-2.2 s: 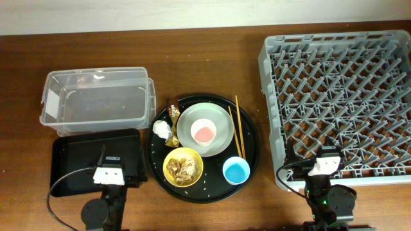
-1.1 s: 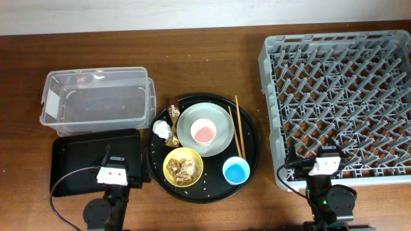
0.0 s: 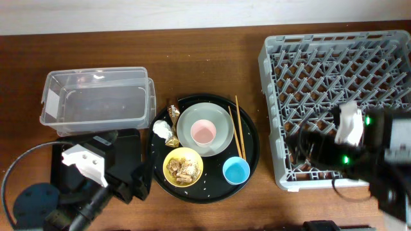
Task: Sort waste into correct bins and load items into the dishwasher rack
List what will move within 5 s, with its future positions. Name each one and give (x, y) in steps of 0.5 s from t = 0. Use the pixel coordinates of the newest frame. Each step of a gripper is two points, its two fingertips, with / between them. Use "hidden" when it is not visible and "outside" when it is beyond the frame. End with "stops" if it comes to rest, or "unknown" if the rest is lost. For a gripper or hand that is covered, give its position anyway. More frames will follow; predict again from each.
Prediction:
blue cup: (236, 171) (238, 161) (240, 151) (246, 142) (266, 140) (286, 138) (298, 142) (298, 150) stops
pink cup: (204, 132) hidden hidden hidden hidden hidden (204, 132) (204, 132) (209, 133) (224, 136) (239, 139)
robot's left gripper: (118, 132)/(156, 150) (146, 149)/(179, 155) (220, 168)/(236, 176) (228, 125)/(228, 125) (244, 130)/(244, 130) (242, 127)/(247, 136) (187, 130)/(211, 132) (168, 132)/(196, 144) (172, 132)/(195, 135) (190, 130)/(190, 130) (229, 121)/(229, 121)
robot's right gripper: (287, 138)/(319, 145) (291, 144)/(325, 146) (291, 148)/(325, 152) (287, 155)/(313, 152) (262, 153)/(270, 121) (245, 150)/(250, 133) (303, 161)/(332, 166) (291, 147)/(320, 151) (308, 163)/(347, 164) (296, 166)/(331, 169) (263, 168)/(282, 151)

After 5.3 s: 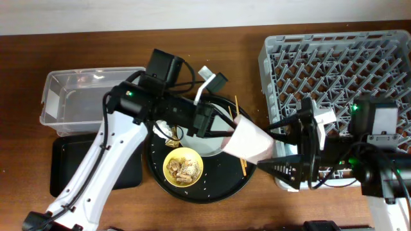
pink cup: (248, 141) (252, 141) (325, 146) (316, 162) (260, 198) (255, 194) (255, 194) (257, 194) (260, 194) (252, 181) (242, 165)
robot's left gripper: (240, 132)/(240, 132) (246, 132)/(247, 132) (198, 128)/(220, 131) (195, 129)/(218, 133) (191, 134)/(216, 138) (219, 186)/(241, 209) (226, 184)/(240, 203) (236, 183)/(246, 201) (254, 177)/(260, 185) (205, 118)/(205, 118) (220, 147)/(220, 147)
robot's right gripper: (259, 163)/(262, 132) (255, 158)/(255, 139) (312, 159)/(334, 165) (316, 144)/(342, 157) (318, 132)/(346, 145) (316, 152)/(347, 164) (315, 151)/(346, 164) (315, 151)/(346, 164) (311, 151)/(343, 163) (288, 153)/(312, 151) (259, 174)/(251, 141)

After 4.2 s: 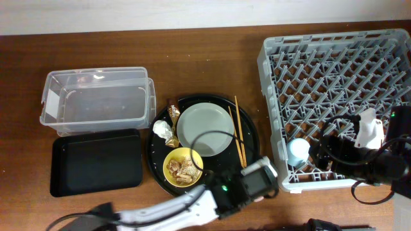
pink cup: (257, 189) (247, 173) (238, 159) (268, 146) (300, 131) (341, 139) (338, 143) hidden hidden hidden hidden
yellow bowl: (183, 167) (183, 167) (183, 167) (183, 167) (183, 167) (183, 167) (183, 167) (183, 167) (163, 162) (140, 156) (117, 150)
food scraps: (182, 170) (182, 170) (182, 170) (182, 170) (182, 170) (182, 170) (182, 170) (182, 170) (161, 166) (136, 162) (112, 157)
robot's left gripper: (249, 178)/(249, 178) (199, 123)/(199, 123) (232, 151)/(232, 151) (235, 144)/(235, 144) (226, 124)/(238, 144) (226, 129)/(238, 147) (226, 130)/(238, 148) (148, 158)/(180, 159) (195, 170)/(211, 174) (196, 167)/(196, 167) (129, 144)/(129, 144)
robot's right gripper: (310, 151)/(341, 162) (266, 170)/(273, 143) (250, 173)/(241, 147) (244, 173)/(240, 148) (283, 136)/(297, 131) (332, 135)/(353, 145) (325, 126)/(349, 143) (268, 158)/(291, 154) (264, 151)/(296, 150) stops

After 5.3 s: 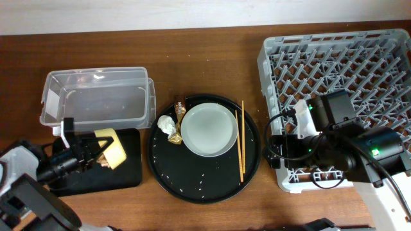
yellow bowl: (111, 148) (116, 147) (123, 150) (130, 167) (179, 174) (188, 176) stops
food scraps: (103, 160) (107, 166) (108, 168) hidden (108, 168) stops
gold wrapper: (178, 121) (178, 121) (178, 121) (178, 121) (178, 121) (178, 121) (174, 117) (162, 111) (113, 109) (100, 108) hidden
robot's left gripper: (114, 139)/(114, 139) (116, 140)/(116, 140) (126, 143)/(126, 143) (143, 166)/(143, 166) (197, 181)/(198, 182) (180, 122)/(206, 130) (171, 105)/(190, 109) (174, 94)/(174, 94) (123, 99)/(141, 99) (163, 139)/(167, 138) (158, 129)/(173, 126)

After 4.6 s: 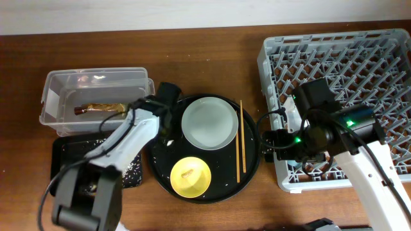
yellow bowl: (190, 177) (190, 177) (190, 177) (190, 177) (190, 177) (190, 177) (190, 177) (193, 174) (195, 171) (228, 150) (282, 116)
crumpled white napkin: (167, 132) hidden hidden (127, 111) stops
robot's left gripper: (161, 138)/(174, 136) (165, 134)/(165, 134) (91, 100)/(125, 90) (35, 130)/(88, 116) (57, 124)/(107, 118) (120, 143)/(157, 154) (126, 145)/(159, 153) stops
robot's right gripper: (261, 154)/(294, 154) (261, 154)/(294, 154) (261, 153)/(295, 153) (261, 150)/(295, 150) (261, 150)/(295, 150) (261, 150)/(295, 150) (261, 150)/(295, 150) (197, 178)/(221, 168) (213, 170)/(213, 170) (289, 112)/(289, 112) (368, 94)/(368, 94)

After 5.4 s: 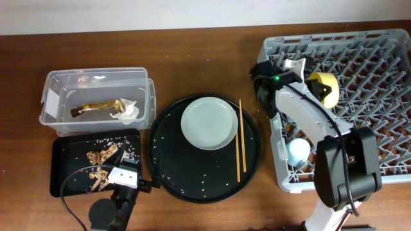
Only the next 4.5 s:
yellow bowl: (324, 90) (308, 108) stops
wooden chopstick: (243, 136) (243, 136) (243, 136) (243, 136) hidden hidden hidden (281, 99) stops
wooden chopstick: (238, 146) (238, 146) (238, 146) (240, 145) (240, 145) (240, 145) (240, 146) (240, 146) (267, 102) (282, 94)
robot's right gripper: (329, 90)/(330, 90) (275, 95)/(296, 88) (233, 161)/(247, 159) (239, 155)/(249, 152) (243, 146)/(244, 146) (286, 100)/(286, 100) (244, 135)/(259, 132) (240, 154)/(243, 154) (279, 94)/(279, 94) (261, 106)/(276, 103)

